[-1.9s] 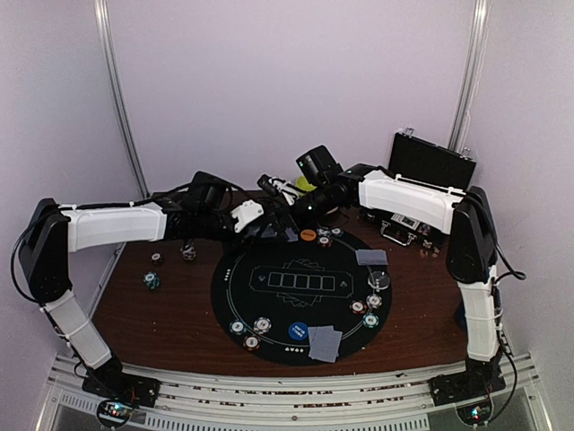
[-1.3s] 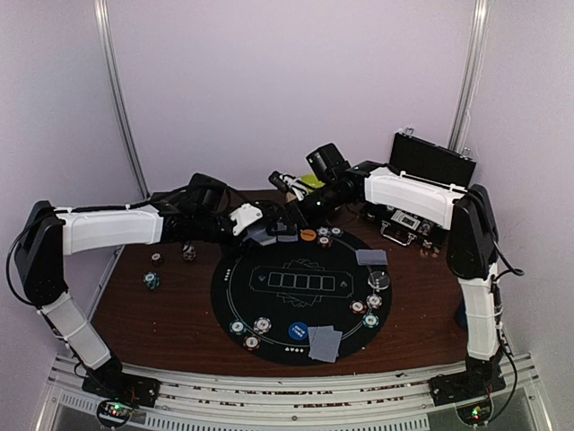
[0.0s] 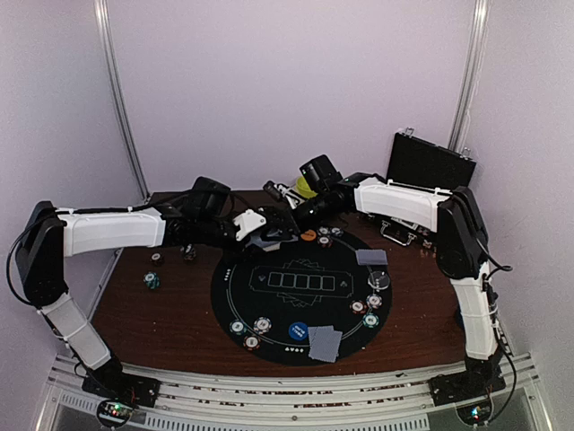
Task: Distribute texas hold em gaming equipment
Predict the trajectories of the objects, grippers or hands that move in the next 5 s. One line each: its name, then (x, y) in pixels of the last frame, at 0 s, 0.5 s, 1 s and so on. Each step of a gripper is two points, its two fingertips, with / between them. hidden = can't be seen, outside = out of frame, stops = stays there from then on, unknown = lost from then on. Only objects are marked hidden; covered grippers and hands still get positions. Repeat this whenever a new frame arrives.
right gripper: (263, 233)/(270, 242) (270, 233)/(275, 240) (277, 232)/(282, 238) (282, 234)/(284, 242) (280, 235)/(283, 241) (279, 235)/(282, 241) (283, 236)/(284, 241) (285, 235)/(286, 239) stops

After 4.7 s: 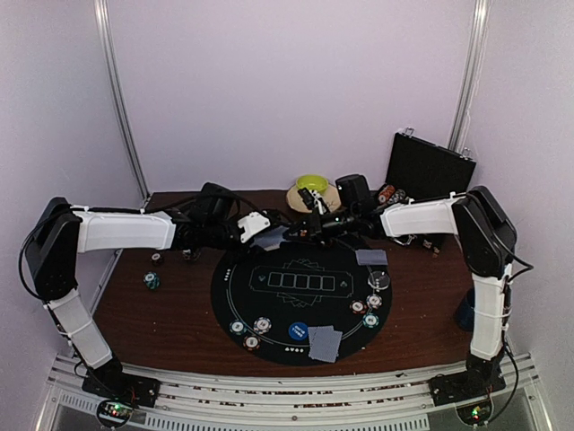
deck of blue-backed cards: (266, 240) (262, 240) (253, 240) stops
blue-backed playing card: (273, 236) (279, 226) (302, 188) (306, 229) (300, 240) (299, 239) (295, 236) (293, 235) stops
left gripper: (271, 233)/(266, 243) (267, 233)/(263, 244) (260, 232)/(255, 243) stops
right gripper: (283, 234)/(283, 238) (293, 221)/(295, 224) (314, 186)/(315, 189) (314, 222)/(317, 224) (307, 233)/(310, 235) (305, 231)/(308, 232) (302, 227)/(305, 229) (299, 227)/(302, 229) (297, 228)/(300, 230) (294, 229)/(298, 231) (291, 230)/(295, 232)

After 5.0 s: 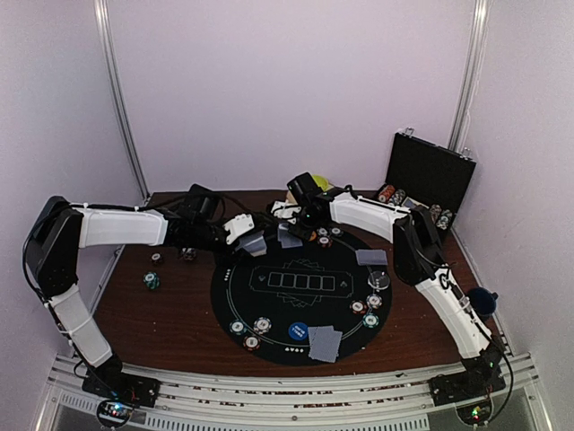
right gripper: (291, 230)/(295, 233) (287, 228)/(301, 236) (292, 213)/(309, 225) (295, 201)/(311, 213) (277, 218)/(292, 226) (265, 231)/(276, 239) (255, 241)/(264, 250) (260, 241)/(267, 248) (263, 241)/(269, 248) (265, 241)/(270, 247) (268, 239)/(272, 244)

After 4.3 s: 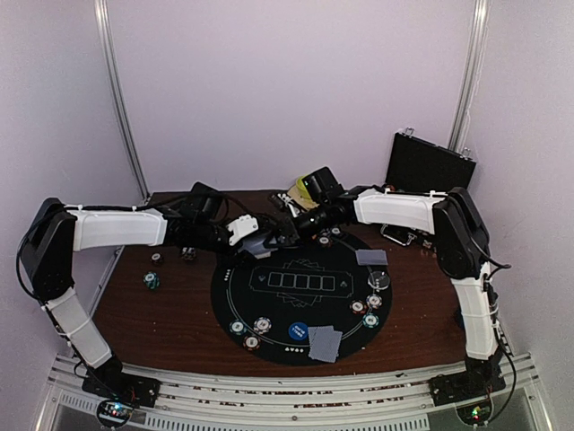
deck of blue-backed cards: (257, 247) (256, 245) (255, 243) (254, 242) (243, 240) (226, 234) (204, 228) (196, 228) (196, 229) (202, 230) (211, 232)
blue-backed red diamonds card: (259, 243) (260, 241) (261, 239) (263, 237) (281, 221) (289, 218) (278, 249) (264, 275) (253, 290) (251, 291) (251, 286)
blue-backed playing card: hidden hidden hidden hidden hidden (226, 232) (205, 226) (197, 226) (197, 228) (202, 229) (211, 230)
left gripper: (263, 237)/(259, 251) (262, 236)/(258, 249) (262, 234)/(257, 247) (260, 233)/(256, 245) (249, 231)/(245, 243) (231, 225)/(227, 237) (209, 219)/(207, 232) (201, 219)/(199, 232) (201, 220)/(199, 233) (206, 221)/(204, 234) (216, 222)/(213, 235)
right gripper: (264, 242)/(269, 248) (267, 240)/(271, 245) (271, 237)/(273, 242) (274, 235)/(276, 238) (291, 219)/(292, 221) (294, 215)/(296, 218) (278, 244)/(281, 246) (263, 270)/(265, 272) (252, 286)/(255, 288) (255, 277)/(260, 282) (263, 252)/(273, 260)

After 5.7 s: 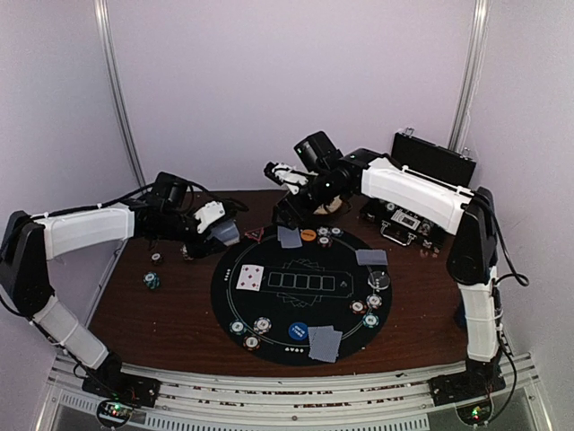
deck of blue-backed cards: (225, 233) (239, 240) (251, 250) stops
blue-backed playing card: (225, 232) (239, 238) (251, 248) stops
left gripper: (231, 224)/(227, 237) (247, 230)/(242, 243) (257, 240)/(253, 254) stops
right gripper: (274, 215)/(291, 228) (257, 233)/(266, 243) (253, 241)/(261, 249) (253, 242)/(260, 251) (255, 245)/(261, 253) (254, 246)/(260, 254) (252, 247)/(258, 255) (254, 249)/(258, 255) stops

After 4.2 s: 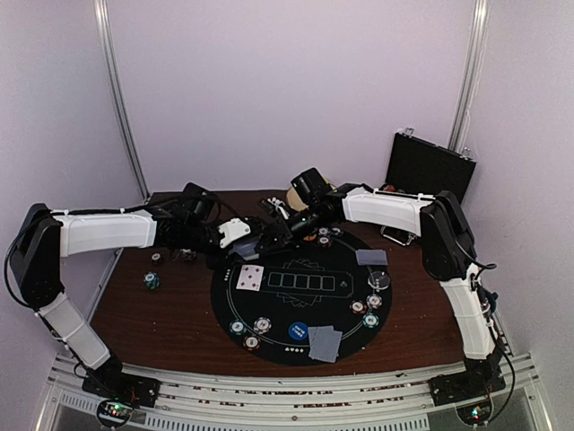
deck of blue-backed cards: (247, 250) (247, 251) (248, 251) (248, 251) (246, 249) (246, 251) (246, 253) (247, 255) (248, 254) (245, 251) (231, 243)
blue-backed playing card: (248, 247) (249, 248) (249, 249) (249, 249) (248, 247) (248, 249) (248, 251) (249, 252) (253, 252) (267, 242) (296, 217)
left gripper: (253, 241)/(248, 253) (253, 242)/(249, 254) (254, 242)/(249, 255) (254, 242)/(249, 255) (252, 240)/(248, 252) (252, 242)/(248, 254) (253, 244)/(248, 257) (253, 245)/(248, 259) (254, 245)/(250, 258) (250, 242)/(247, 254) (237, 234)/(233, 246)
right gripper: (255, 248)/(257, 252) (256, 247)/(259, 252) (258, 247)/(261, 251) (259, 247)/(262, 251) (271, 236)/(275, 241) (264, 240)/(269, 246) (256, 244)/(262, 251) (251, 248)/(257, 255) (256, 247)/(261, 252) (271, 237)/(273, 241) (299, 213)/(302, 216)

